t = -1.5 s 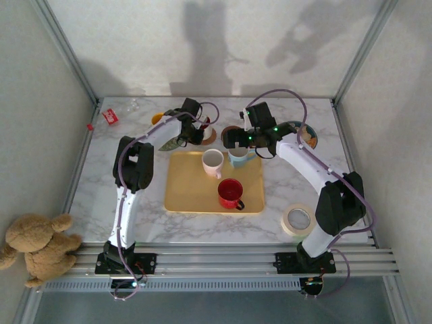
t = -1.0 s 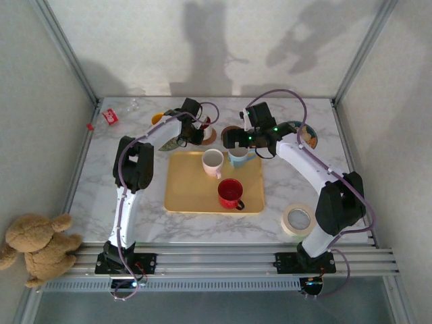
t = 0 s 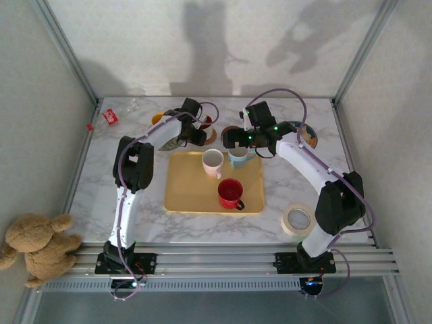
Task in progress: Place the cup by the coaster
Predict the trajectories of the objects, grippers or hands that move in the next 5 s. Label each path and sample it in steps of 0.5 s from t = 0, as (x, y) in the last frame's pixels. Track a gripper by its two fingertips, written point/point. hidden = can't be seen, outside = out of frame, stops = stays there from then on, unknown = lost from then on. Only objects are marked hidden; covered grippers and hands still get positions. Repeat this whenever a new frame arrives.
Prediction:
robot's left gripper: (193, 139)/(202, 142) (191, 133)/(202, 136) (186, 104)/(204, 108) (179, 108)/(202, 114) (171, 138)/(191, 150) (172, 153)/(191, 166) stops
robot's right gripper: (227, 141)/(250, 140) (227, 138)/(249, 136) (233, 141)/(256, 135) (243, 156)/(266, 147) (229, 168)/(250, 159) (219, 174)/(238, 168) (215, 179)/(232, 173) (214, 178)/(228, 173) (215, 177)/(226, 174) (216, 176)/(224, 173) (217, 173)/(221, 172)

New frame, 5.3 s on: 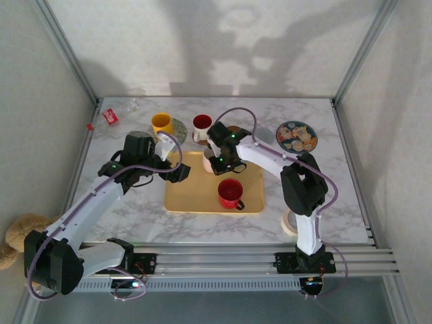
pink mug: (213, 160) (210, 159) (212, 132) (220, 123) (229, 119) (234, 119) (234, 124) stops
robot's left gripper: (171, 153)/(189, 167) (171, 153)/(188, 166) (171, 139)/(189, 154) (176, 131)/(193, 146) (182, 134)/(198, 147) stops
robot's right gripper: (218, 172)/(220, 171) (216, 171)/(219, 169) (218, 148)/(221, 147) (232, 128)/(235, 127) (236, 127)/(238, 126) (238, 129)/(241, 129) (238, 134)/(241, 133) (238, 135)/(241, 134) (238, 137)/(241, 136) stops

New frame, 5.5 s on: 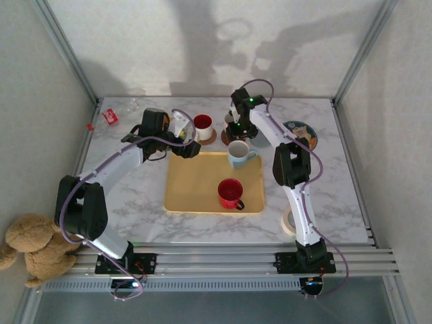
robot's left gripper: (183, 134)/(200, 145) (182, 133)/(199, 144) (178, 120)/(196, 134) (180, 134)/(198, 149) (180, 136)/(198, 151) (182, 137)/(199, 152) stops
robot's right gripper: (232, 140)/(244, 137) (231, 131)/(249, 128) (239, 127)/(261, 121) (248, 141)/(267, 140) (242, 138)/(258, 139) (239, 138)/(254, 140) (236, 144)/(251, 146) (235, 150)/(250, 152) (233, 155)/(249, 157) (232, 158)/(248, 160) (234, 159)/(251, 160)

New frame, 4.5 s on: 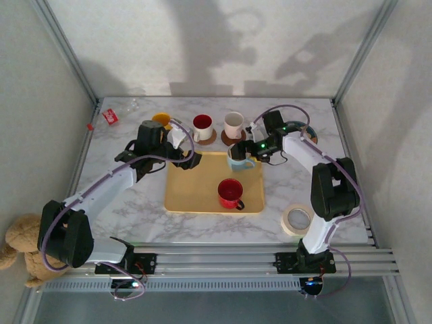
robot's left gripper: (184, 139)/(201, 154) (185, 138)/(201, 152) (183, 134)/(200, 150) (184, 141)/(200, 158) (185, 147)/(200, 164) (186, 148)/(201, 164) (186, 148)/(201, 165) (186, 148)/(201, 165) (187, 150)/(202, 166) (187, 150)/(202, 166) (187, 145)/(202, 162)
robot's right gripper: (232, 157)/(248, 160) (234, 159)/(251, 160) (247, 158)/(267, 150) (249, 165)/(266, 156) (245, 167)/(258, 158) (243, 170)/(253, 162) (243, 172)/(250, 165) (243, 171)/(248, 166) (245, 169)/(247, 167) (245, 168)/(247, 167) (247, 166)/(249, 164)

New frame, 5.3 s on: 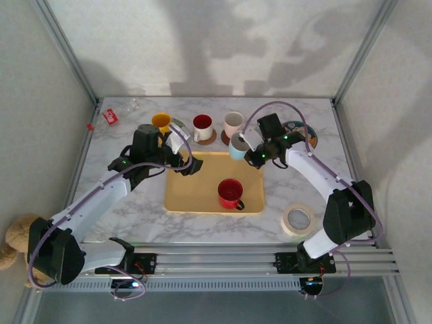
light blue mug: (240, 147) (257, 131) (267, 133) (266, 131) (266, 127) stops
robot's left gripper: (188, 141)/(203, 158) (191, 127)/(208, 145) (201, 127)/(216, 144) (206, 126)/(221, 142) (207, 127)/(221, 143) (207, 127)/(221, 144) (207, 128)/(221, 145) (206, 129)/(221, 145) (206, 129)/(221, 145) (207, 128)/(221, 144) (206, 115)/(221, 133)
robot's right gripper: (248, 159)/(250, 157) (262, 140)/(265, 138) (270, 145)/(273, 145) (266, 143)/(269, 142) (265, 138)/(268, 138) (266, 137)/(268, 136) (265, 138)/(268, 138) (264, 139)/(268, 138) (262, 140)/(270, 139) (260, 136)/(276, 135) (262, 124)/(286, 122)

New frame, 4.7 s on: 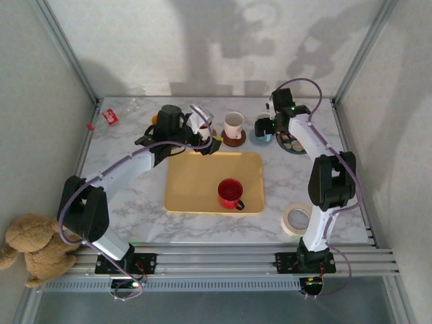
red mug with black handle: (231, 194) (231, 194) (231, 194) (231, 194) (231, 194) (231, 194) (231, 194) (231, 194) (230, 192) (232, 182) (245, 167)
robot's left gripper: (207, 123)/(222, 140) (202, 115)/(218, 134) (194, 131)/(208, 151) (186, 155)/(199, 175) (180, 164)/(194, 183) (178, 165)/(194, 183) (177, 164)/(193, 182) (178, 165)/(194, 181) (177, 163)/(194, 180) (179, 155)/(195, 173) (182, 141)/(199, 159)
robot's right gripper: (260, 131)/(280, 130) (261, 126)/(286, 121) (251, 158)/(274, 147) (242, 183)/(264, 170) (237, 210)/(257, 196) (230, 215)/(249, 203) (232, 214)/(244, 206) (234, 211)/(241, 207) (237, 209)/(240, 207) (239, 204)/(241, 202) (252, 179)/(255, 177)

